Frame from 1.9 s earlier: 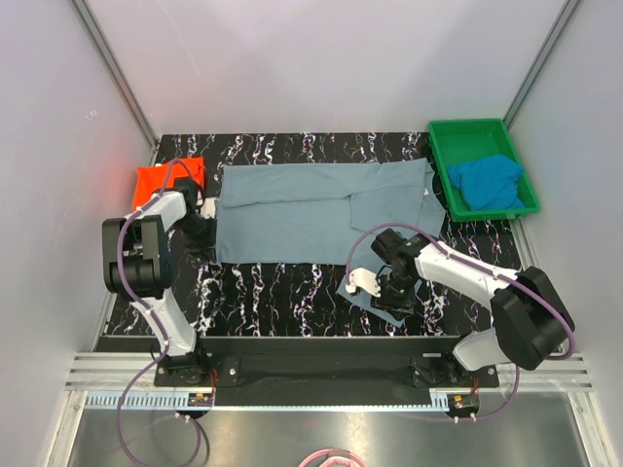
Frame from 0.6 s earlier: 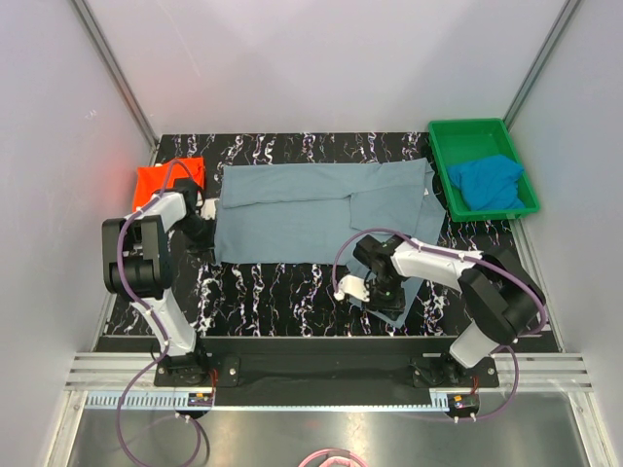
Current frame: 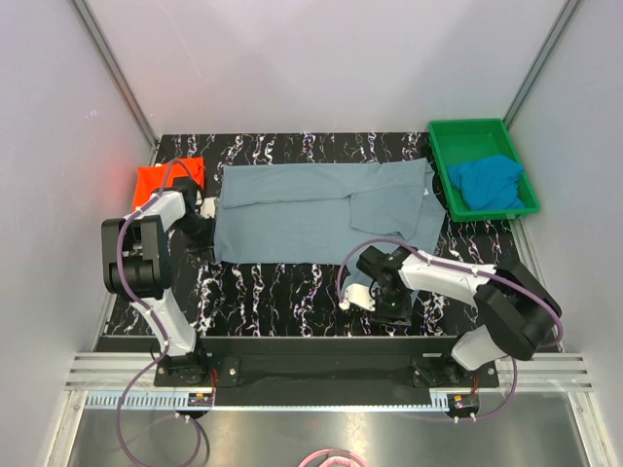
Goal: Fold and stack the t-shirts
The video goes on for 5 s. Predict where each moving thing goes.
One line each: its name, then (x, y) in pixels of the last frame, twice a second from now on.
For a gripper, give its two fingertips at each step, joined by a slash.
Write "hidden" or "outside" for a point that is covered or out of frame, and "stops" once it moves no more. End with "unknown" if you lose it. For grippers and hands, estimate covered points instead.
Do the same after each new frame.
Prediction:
grey-blue t-shirt: (332, 220) (332, 220) (332, 218) (332, 213) (331, 208) (329, 203) (329, 200) stops
robot's left gripper: (214, 260)/(214, 260) (214, 260)/(214, 260) (213, 257)/(213, 257) (208, 225)/(208, 225) (211, 211)/(211, 211) (213, 197)/(213, 197) (219, 196)/(219, 196) (218, 191)/(218, 191) (220, 191)/(220, 191) (219, 192)/(223, 192) (215, 173)/(242, 176)
robot's right gripper: (400, 330)/(400, 318) (401, 318)/(401, 318) (397, 297)/(397, 297) (400, 256)/(400, 256) (411, 214)/(411, 214) (412, 190)/(412, 190) (415, 170)/(415, 170) (409, 158)/(409, 158) (414, 157)/(414, 157) (412, 159)/(414, 156) (403, 160)/(418, 148)

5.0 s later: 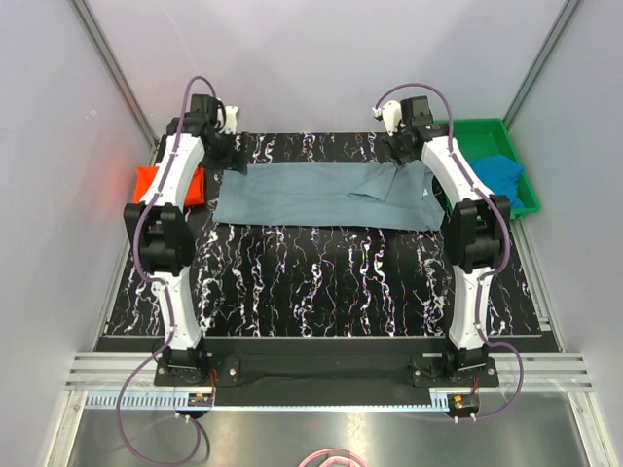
robot's left gripper: (221, 170)/(247, 173) (245, 200)/(268, 202) (247, 202)/(270, 204) (250, 210)/(272, 211) stops
robot's right gripper: (397, 163)/(412, 152) (361, 199)/(371, 195) (362, 206)/(372, 202) (364, 186)/(376, 181) (371, 200)/(379, 195) (377, 197)/(384, 190) (371, 200)/(376, 193) (371, 212)/(376, 206) (371, 209)/(375, 202) (373, 205)/(377, 198) (377, 196)/(378, 193)

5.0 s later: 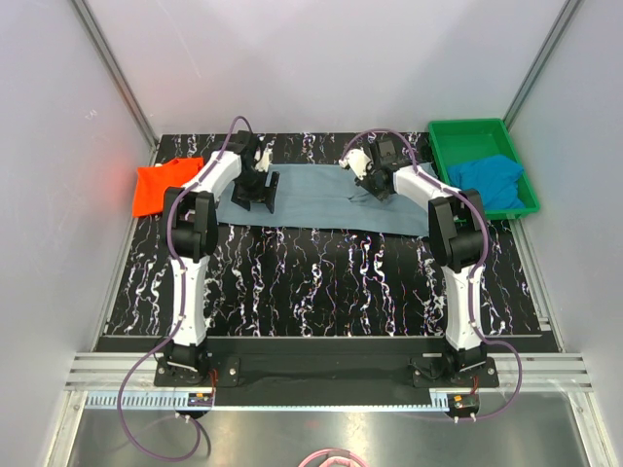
robot's left gripper: (251, 210)/(273, 212) (251, 210)/(273, 212) (251, 210)/(274, 212) (251, 210)/(274, 212) (248, 214)/(271, 217) (245, 217)/(268, 220) (235, 221)/(259, 224) stops
robot's right gripper: (377, 195)/(379, 193) (375, 174)/(375, 174) (359, 173)/(365, 164) (376, 167)/(385, 159) (401, 221)/(410, 219) (403, 240)/(411, 239) (413, 243)/(422, 241) (433, 249)/(443, 247) (430, 244)/(439, 243) (425, 243)/(430, 242) (431, 244)/(431, 244)

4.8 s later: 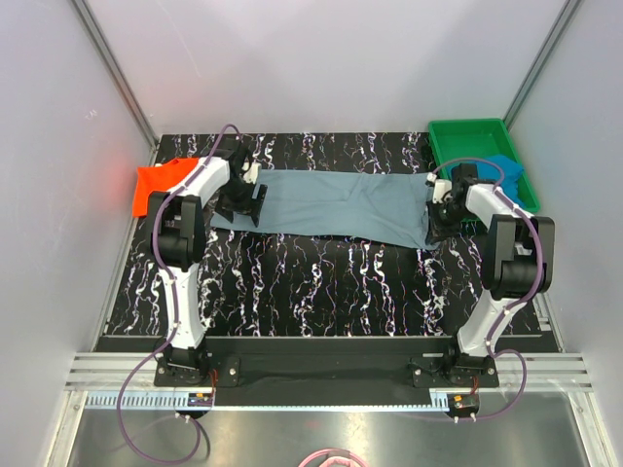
robot's left gripper: (233, 221)/(257, 225) (227, 225)/(251, 228) (225, 221)/(249, 225) (229, 197)/(253, 201) (234, 209)/(257, 214) (232, 240)/(256, 248) (239, 235)/(264, 248) (217, 188)/(242, 194) (210, 192)/(236, 200) (203, 194)/(228, 202) (212, 199)/(222, 202)
robot's right gripper: (428, 243)/(428, 243) (435, 249)/(435, 249) (434, 242)/(444, 241) (419, 205)/(427, 206) (410, 210)/(418, 212) (403, 197)/(411, 198) (391, 183)/(400, 183) (388, 217)/(400, 221) (409, 218)/(421, 230) (414, 210)/(428, 219) (416, 214)/(420, 216)

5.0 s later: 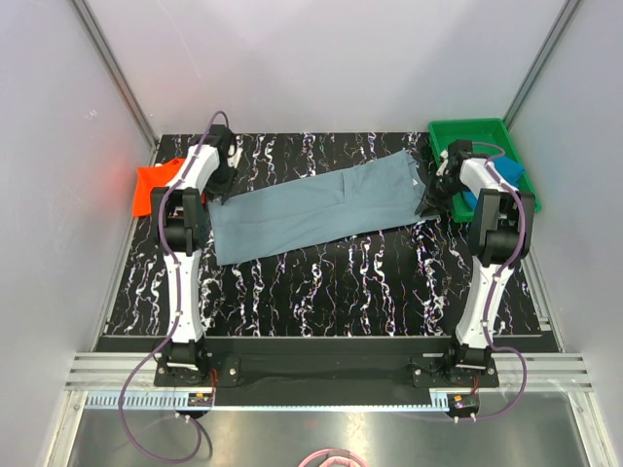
grey-blue t-shirt: (324, 207) (322, 208) (321, 209) (322, 212) (320, 218) (320, 218) (320, 218) (322, 223) (331, 229) stops
robot's left gripper: (212, 200)/(222, 203) (219, 208)/(219, 208) (220, 221)/(220, 221) (241, 242)/(241, 242) (237, 251)/(245, 255) (242, 221)/(262, 229) (256, 247)/(273, 252) (265, 257)/(282, 266) (294, 278)/(309, 293) (305, 281)/(320, 296) (305, 279)/(320, 295)
robot's right gripper: (416, 214)/(420, 215) (419, 213)/(419, 213) (418, 197)/(418, 197) (411, 175)/(411, 175) (394, 173)/(400, 174) (383, 163)/(394, 167) (362, 196)/(372, 200) (359, 185)/(369, 189) (355, 178)/(365, 182) stops

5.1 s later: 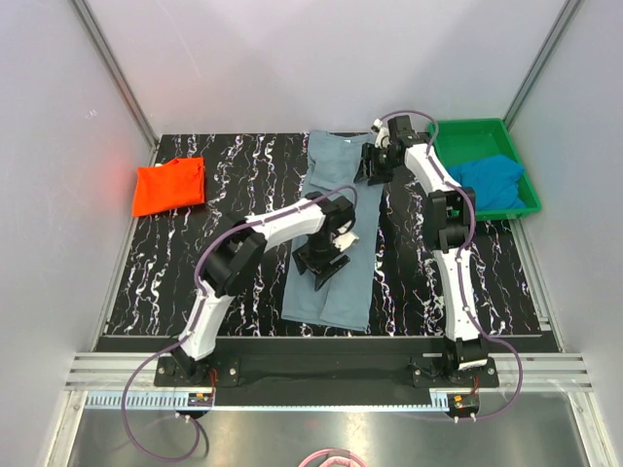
robot's left gripper: (303, 274)/(318, 289) (304, 272)/(320, 286) (309, 275)/(326, 291) (284, 216)/(309, 235) (268, 286)/(289, 292) (283, 298)/(301, 296) (286, 309)/(304, 305) (292, 313)/(309, 311) (301, 311)/(303, 311) stops
robot's right gripper: (355, 182)/(367, 184) (356, 182)/(368, 183) (353, 177)/(366, 178) (383, 164)/(400, 167) (384, 291)/(396, 302) (383, 297)/(394, 308) (382, 303)/(393, 314) (374, 305)/(383, 312) (373, 309)/(374, 309) (375, 318)/(383, 323) (375, 316)/(382, 321)

